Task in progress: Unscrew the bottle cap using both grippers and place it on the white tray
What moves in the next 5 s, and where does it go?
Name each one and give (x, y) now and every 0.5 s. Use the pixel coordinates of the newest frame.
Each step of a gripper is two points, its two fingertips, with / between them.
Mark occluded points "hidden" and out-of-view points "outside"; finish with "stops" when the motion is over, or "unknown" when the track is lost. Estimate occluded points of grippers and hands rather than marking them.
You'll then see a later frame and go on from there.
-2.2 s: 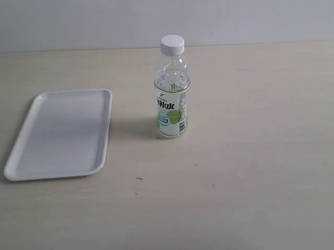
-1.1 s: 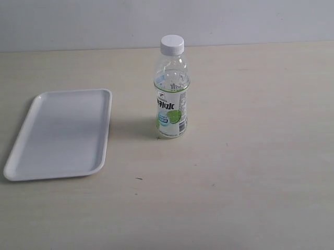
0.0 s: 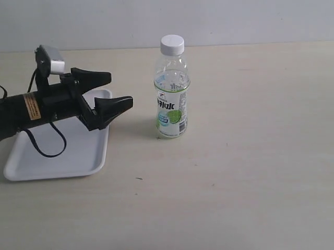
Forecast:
clear plastic bottle with lime label: (172, 93) (172, 93) (172, 93) (172, 93) (172, 93) (174, 95) (179, 98) (182, 99) stops
white bottle cap: (172, 45) (172, 45) (172, 45) (172, 45) (172, 45) (175, 48) (185, 53) (192, 55) stops
robot's left gripper: (114, 77)/(133, 99) (149, 86)/(171, 117) (168, 87)/(191, 119) (175, 85)/(199, 114) (177, 89)/(200, 118) (181, 94)/(195, 111) (185, 98)/(198, 117) (184, 97)/(195, 118) stops

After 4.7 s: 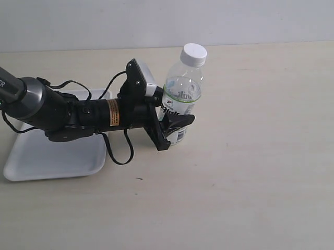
robot's right gripper: outside outside (221, 46)/(221, 46) (188, 26)/(218, 23) (176, 39)/(210, 34) (175, 54)/(207, 48) (177, 54)/(206, 49) (177, 54)/(205, 49) (177, 55)/(205, 49) (178, 56)/(204, 48) (180, 56)/(201, 48)

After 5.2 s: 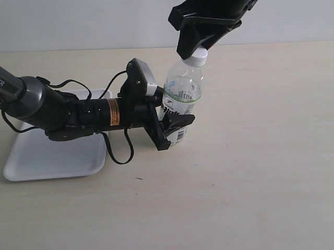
robot's right gripper: (181, 56)/(200, 49) (181, 57)/(199, 48) (186, 61)/(193, 44) (190, 63)/(190, 43) (188, 66)/(191, 40) (177, 55)/(202, 42) (181, 55)/(207, 42) (177, 54)/(204, 42) (176, 57)/(203, 46) (180, 56)/(199, 48) (179, 58)/(200, 46)

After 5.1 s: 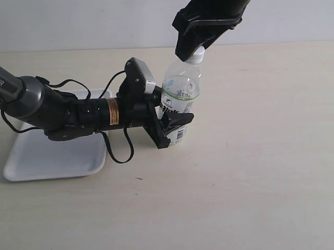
robot's right gripper: (179, 58)/(200, 46) (184, 57)/(200, 47) (185, 58)/(199, 45) (190, 61)/(194, 42) (197, 63)/(188, 41) (202, 61)/(183, 41) (202, 59)/(181, 41) (195, 68)/(172, 33) (177, 53)/(193, 27) (174, 54)/(200, 37) (174, 61)/(201, 46)

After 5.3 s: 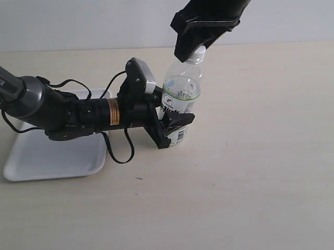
clear plastic bottle with lime label: (181, 97) (181, 97) (180, 97) (179, 97) (178, 97) (178, 97) (178, 97) (175, 97) stops
white bottle cap: (193, 50) (193, 50) (190, 50) (190, 49) (190, 47) hidden hidden hidden hidden hidden (61, 44)
robot's left gripper: (183, 98)/(195, 118) (183, 98)/(195, 118) (183, 98)/(195, 118) (183, 98)/(195, 118) (183, 99)/(195, 118) (183, 99)/(195, 118) (183, 99)/(195, 118) (181, 97)/(196, 121) (163, 93)/(179, 121) (152, 104)/(160, 125) (103, 82)/(103, 82)
robot's right gripper: (178, 59)/(198, 48) (183, 58)/(199, 48) (185, 63)/(188, 45) (189, 66)/(180, 45) (199, 62)/(180, 42) (205, 27)/outside outside outside outside outside (41, 40)/(62, 20)

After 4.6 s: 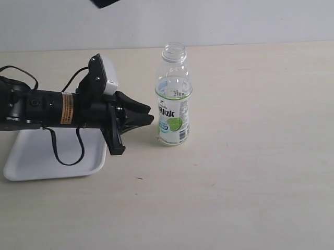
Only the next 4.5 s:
white bottle cap: hidden (61, 44) hidden hidden hidden hidden (68, 155) stops
robot's left gripper: (151, 109)/(155, 120) (86, 73)/(86, 73) (11, 51)/(11, 51) outside outside outside outside outside (13, 35)/(14, 35) (42, 38)/(43, 38)
robot's right gripper: outside (40, 46)/(63, 29) (38, 108)/(60, 93) (49, 136)/(69, 123) (58, 153)/(77, 140) (57, 153)/(76, 141) (56, 155)/(78, 141) (35, 128)/(67, 111) (52, 47)/(52, 46) (157, 1)/(157, 1)

